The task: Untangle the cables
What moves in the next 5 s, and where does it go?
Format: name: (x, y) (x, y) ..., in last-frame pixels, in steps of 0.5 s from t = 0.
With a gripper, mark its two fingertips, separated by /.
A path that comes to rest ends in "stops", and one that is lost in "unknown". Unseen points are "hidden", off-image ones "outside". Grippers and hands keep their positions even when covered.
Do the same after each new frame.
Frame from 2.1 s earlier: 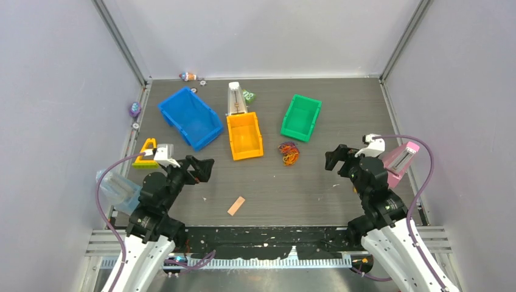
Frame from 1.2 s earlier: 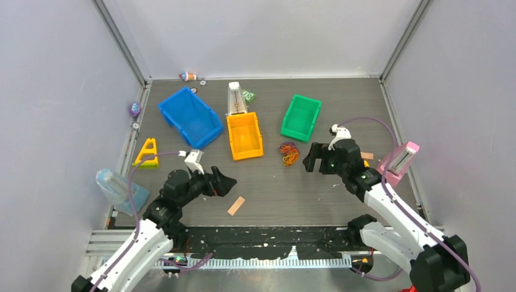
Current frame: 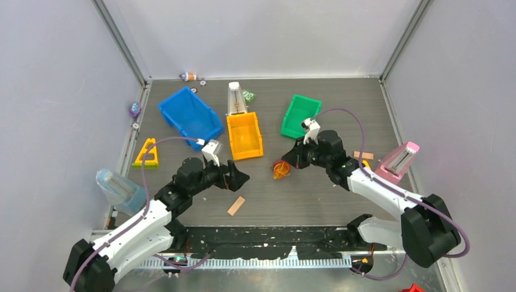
yellow cable: (281, 172) (281, 188) (285, 196) (285, 196) (286, 198) (286, 202) (283, 197) (282, 200) (281, 200) (275, 193) (270, 185)
purple cable: (281, 167) (279, 181) (281, 188) (283, 188) (284, 190) (284, 191) (280, 186) (280, 188) (279, 188) (273, 180) (268, 174)
orange cable: (281, 169) (281, 184) (283, 191) (284, 192) (286, 194) (286, 196) (283, 192) (281, 194) (281, 194) (275, 185) (270, 178)
orange cable: (281, 169) (281, 184) (283, 191) (284, 192) (286, 194) (286, 196) (283, 192) (281, 194) (281, 194) (275, 185) (270, 178)
robot's left gripper: (232, 169)/(249, 176) (247, 170)/(262, 179) (254, 174)/(269, 183) (263, 189)/(280, 195) (278, 187)/(287, 190) (279, 194)/(280, 194) (277, 188)/(277, 188) (276, 191)/(277, 191) (276, 191)/(276, 191) (265, 179)/(266, 179) (265, 177)/(266, 177)
robot's right gripper: (283, 158)/(283, 158) (282, 168)/(296, 163) (288, 164)/(307, 162) (305, 163)/(324, 162) (301, 170)/(320, 168) (290, 179)/(305, 174) (283, 181)/(294, 170) (280, 183)/(289, 170) (281, 183)/(283, 178) (287, 171)/(301, 162) (274, 192)/(281, 181)

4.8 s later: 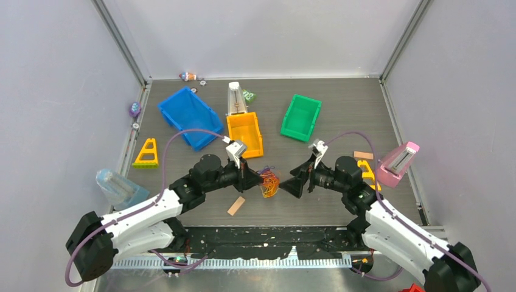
yellow cable: (269, 188) (272, 181) (263, 177) (269, 184) (280, 190) (283, 180) (283, 175) (278, 177) (264, 178) (258, 185) (270, 198)
purple cable: (268, 175) (268, 171) (257, 170) (260, 175) (271, 175) (277, 162) (278, 154) (274, 154) (258, 161) (252, 177) (266, 190)
orange cable: (269, 180) (271, 175) (260, 173) (263, 179) (273, 180) (278, 166) (279, 158) (275, 158) (261, 165) (256, 179) (269, 192)
orange cable: (269, 180) (271, 175) (260, 173) (264, 179) (275, 181) (279, 168) (279, 161) (276, 160) (262, 167) (258, 181) (271, 194)
robot's left gripper: (262, 178)/(263, 178) (262, 173)/(263, 174) (243, 170)/(243, 170) (257, 181)/(258, 181) (265, 181)/(265, 182) (253, 169)/(265, 181) (256, 165)/(267, 178) (268, 159)/(276, 170) (263, 162)/(264, 163) (228, 169)/(229, 169) (258, 183)/(258, 183)
robot's right gripper: (279, 185)/(289, 172) (279, 183)/(279, 182) (306, 166)/(307, 166) (278, 183)/(291, 170) (273, 185)/(274, 183) (287, 165)/(288, 164) (284, 160)/(285, 159) (277, 166)/(277, 166) (286, 163)/(288, 162) (329, 164)/(331, 165) (294, 174)/(313, 170)

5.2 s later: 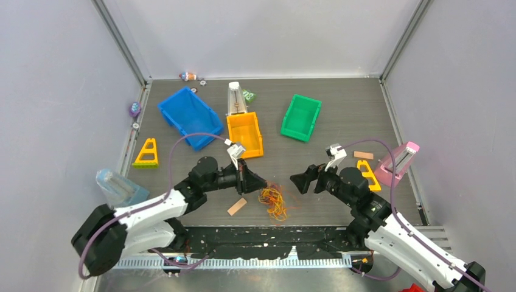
yellow cable: (273, 202) (272, 203) (271, 204) (270, 203) (272, 196) (276, 186) (286, 174) (278, 183) (265, 193) (265, 187) (264, 185)
purple cable: (270, 194) (268, 192) (267, 191) (268, 192) (270, 186) (273, 176) (284, 167) (272, 178) (254, 189) stops
orange cable: (273, 196) (271, 196) (269, 196) (270, 197) (272, 193) (276, 184) (285, 176) (279, 185) (269, 193) (270, 186) (270, 186)
orange cable: (275, 198) (272, 198) (270, 198) (270, 198) (272, 193) (277, 186) (286, 179) (281, 187) (271, 195) (270, 188) (271, 187)
robot's left gripper: (266, 183)/(266, 183) (265, 190)/(266, 190) (253, 187)/(266, 193) (264, 188)/(271, 191) (266, 191)/(266, 191) (268, 186)/(269, 186) (243, 167)/(244, 167) (228, 173)/(245, 176) (260, 178)/(269, 185) (262, 179)/(262, 179) (262, 180)/(262, 181)
robot's right gripper: (291, 177)/(309, 171) (282, 197)/(298, 190) (273, 199)/(281, 195) (271, 197)/(275, 195) (269, 198)/(280, 192) (268, 197)/(269, 196) (295, 175)/(297, 176) (298, 178)/(300, 178) (274, 189)/(275, 188) (281, 182)/(295, 176) (267, 191)/(281, 181)

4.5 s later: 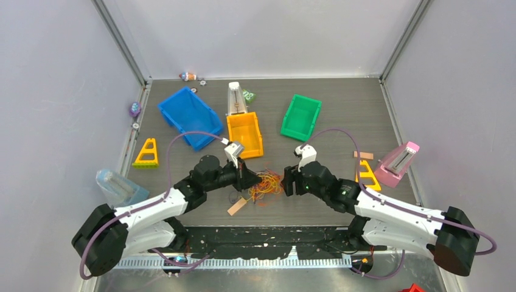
yellow cable: (264, 186) (265, 185) (268, 182) (287, 177) (275, 179) (268, 178) (261, 177) (253, 175) (252, 179) (241, 175) (245, 157)
purple cable: (251, 188) (252, 186) (256, 183) (278, 175) (265, 182) (258, 182) (251, 182) (246, 181) (250, 184) (248, 178) (249, 165)
orange cable: (268, 186) (270, 185) (274, 184) (291, 176) (280, 174) (274, 174) (268, 173) (261, 172) (257, 178) (248, 169) (251, 153)
orange cable: (269, 188) (271, 187) (276, 185) (294, 177) (282, 176) (278, 176) (275, 176) (270, 176) (262, 180) (252, 175) (257, 162)
robot's left gripper: (261, 178)/(261, 179) (263, 180)/(263, 181) (253, 171)/(253, 172) (221, 167)/(222, 167) (244, 170)/(257, 180) (268, 177)/(269, 178) (247, 165)/(247, 165) (220, 164)/(221, 164) (238, 167)/(239, 168) (244, 153)/(244, 154) (237, 127)/(237, 128)
robot's right gripper: (281, 183)/(296, 177) (267, 190)/(278, 181) (281, 173)/(282, 172) (323, 171)/(324, 172) (283, 174)/(284, 173) (271, 179)/(272, 178) (292, 166)/(294, 166) (322, 170)/(338, 173) (276, 180)/(293, 171) (251, 185)/(266, 172) (270, 166)/(271, 166)

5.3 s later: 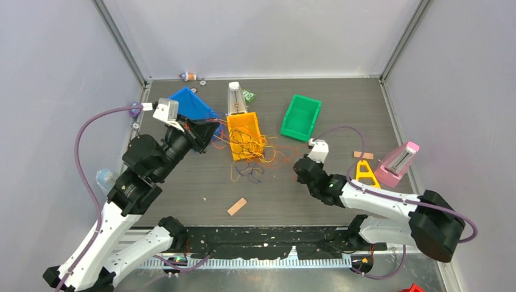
yellow cable: (246, 148) (234, 158) (234, 170) (240, 176) stops
purple cable: (245, 158) (230, 168) (224, 178) (225, 184) stops
orange cable: (255, 145) (252, 152) (262, 158) (276, 157) (277, 154) (272, 155) (269, 157) (264, 161) (261, 159) (255, 147) (234, 137)
orange cable: (272, 155) (270, 161) (276, 165) (284, 163) (283, 162) (280, 170) (276, 170) (277, 176) (274, 182) (270, 182) (265, 182)
robot's left gripper: (217, 120)/(218, 120) (189, 145)/(190, 145) (186, 160)/(187, 160) (200, 160)/(221, 160) (243, 146)/(257, 161) (273, 138)/(279, 145) (274, 136)/(274, 137) (270, 143)/(270, 143) (268, 134)/(268, 135) (253, 96)/(253, 96) (219, 83)/(220, 83)
robot's right gripper: (303, 168)/(303, 168) (350, 169)/(351, 169) (355, 161)/(356, 161) (319, 141)/(320, 141) (296, 144)/(297, 144) (291, 151)/(294, 148) (292, 167)/(309, 155) (287, 168)/(304, 158) (272, 171)/(284, 158) (264, 184)/(273, 171) (276, 179)/(277, 177)

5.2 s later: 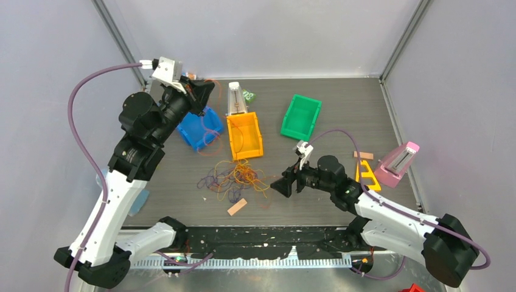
orange cable: (223, 136) (221, 130) (208, 112) (183, 93) (177, 77) (190, 80) (187, 103) (192, 113) (193, 118) (192, 121) (194, 124)
orange cable: (263, 182) (256, 177) (259, 174) (275, 173) (289, 180) (289, 180) (290, 179) (290, 175) (288, 171) (286, 167) (285, 150)
robot's left gripper: (212, 81)/(213, 82) (212, 77)/(213, 78) (185, 54)/(186, 54) (158, 43)/(159, 43) (157, 27)/(157, 27) (164, 32)/(165, 32) (170, 58)/(170, 58) (173, 77)/(173, 77) (175, 100)/(176, 99) (165, 103)/(166, 102) (174, 102)/(195, 93)
robot's right gripper: (271, 185)/(282, 174) (253, 190)/(265, 177) (267, 196)/(268, 195) (293, 192)/(294, 192) (308, 193)/(309, 193) (310, 192)/(311, 192) (310, 190)/(311, 190) (308, 187)/(308, 187) (301, 170)/(302, 170) (301, 169)/(302, 169) (296, 159)/(297, 159)

